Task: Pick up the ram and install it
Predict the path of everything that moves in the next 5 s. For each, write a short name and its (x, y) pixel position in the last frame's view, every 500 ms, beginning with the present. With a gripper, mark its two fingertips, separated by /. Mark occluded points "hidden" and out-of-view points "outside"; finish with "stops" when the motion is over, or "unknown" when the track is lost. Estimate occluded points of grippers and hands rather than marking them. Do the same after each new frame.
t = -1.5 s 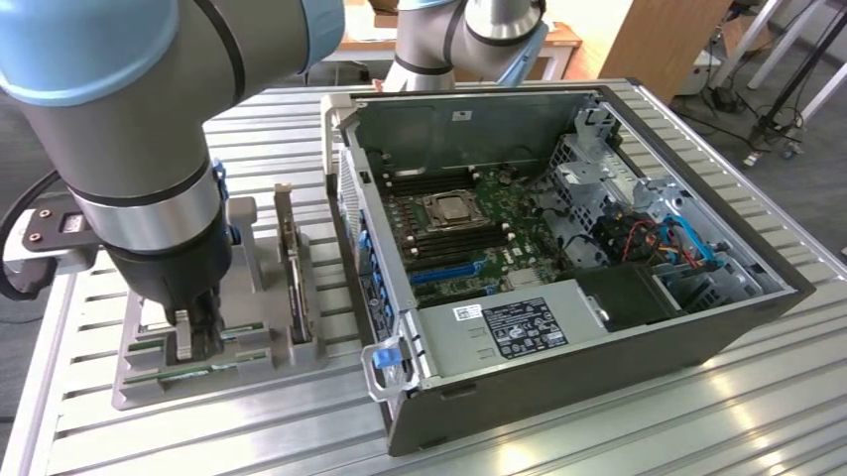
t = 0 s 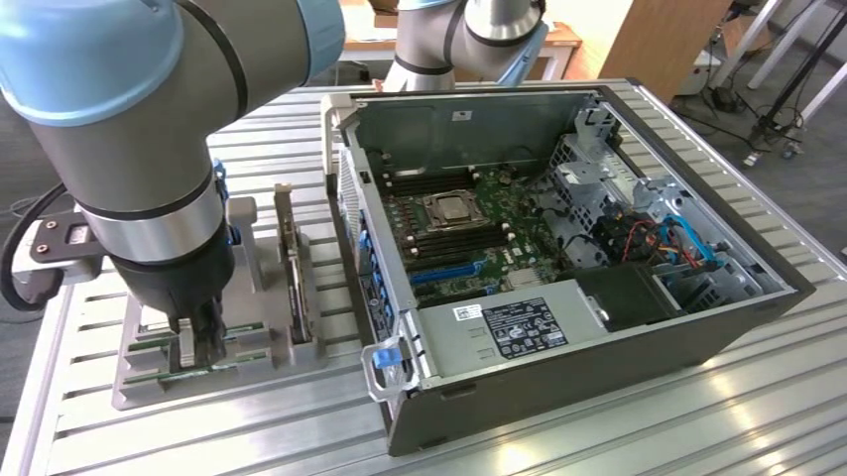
gripper: (215, 340)/(214, 359) (216, 342)/(215, 361) (217, 345)/(216, 363) (218, 347)/(217, 366) (219, 349)/(218, 368) (219, 351)/(219, 369) stops

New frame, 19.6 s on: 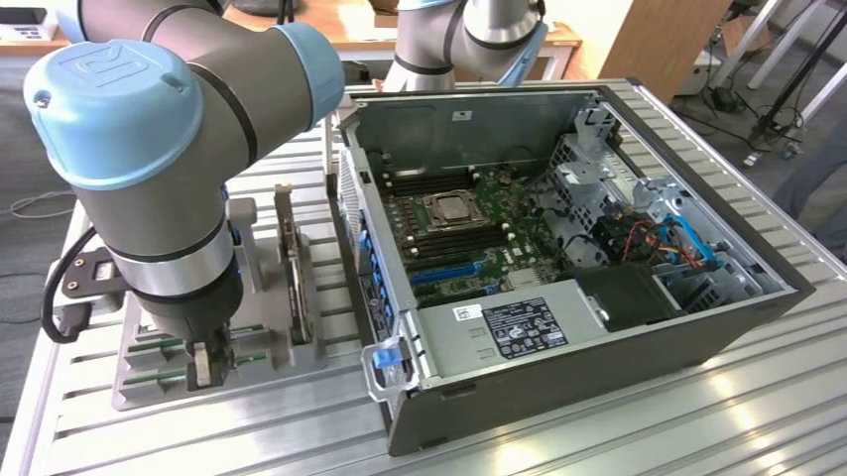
green RAM stick: (196, 370) (195, 368) (194, 366) (193, 364) (192, 362) (190, 359) (187, 354) (184, 349) (181, 345) (177, 340) (175, 337)
gripper: (223, 367)/(223, 368) (222, 365)/(222, 367) (221, 363)/(221, 365) (220, 360)/(220, 361) (218, 356)/(218, 357) (216, 351)/(216, 353) (214, 347)/(214, 348) (211, 341)/(211, 343) (208, 334)/(208, 336) stops

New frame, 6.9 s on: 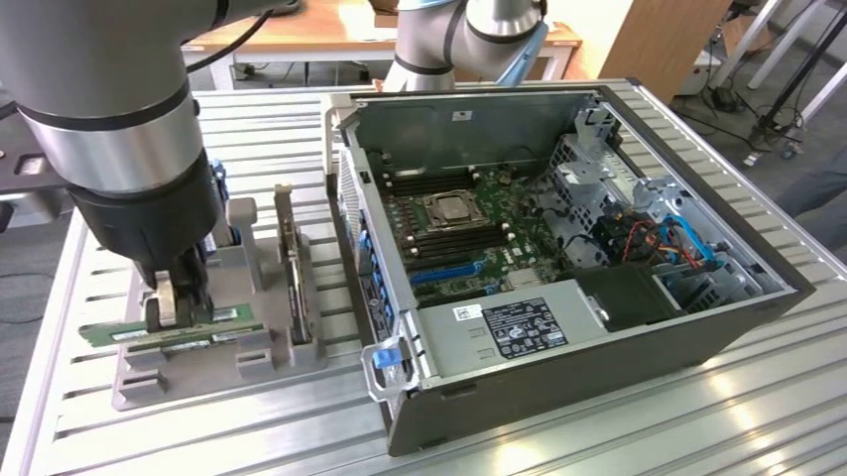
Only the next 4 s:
green RAM stick: (168, 325) (165, 320) (161, 313) (157, 307) (152, 300) (147, 292) (141, 283) (136, 275) (131, 268)
gripper: (200, 316)/(200, 318) (197, 310)/(197, 312) (194, 303)/(194, 305) (191, 296)/(191, 298) (187, 289)/(187, 290) (184, 281)/(183, 282) (180, 272)/(180, 274) (176, 263)/(175, 265) (171, 254)/(171, 256)

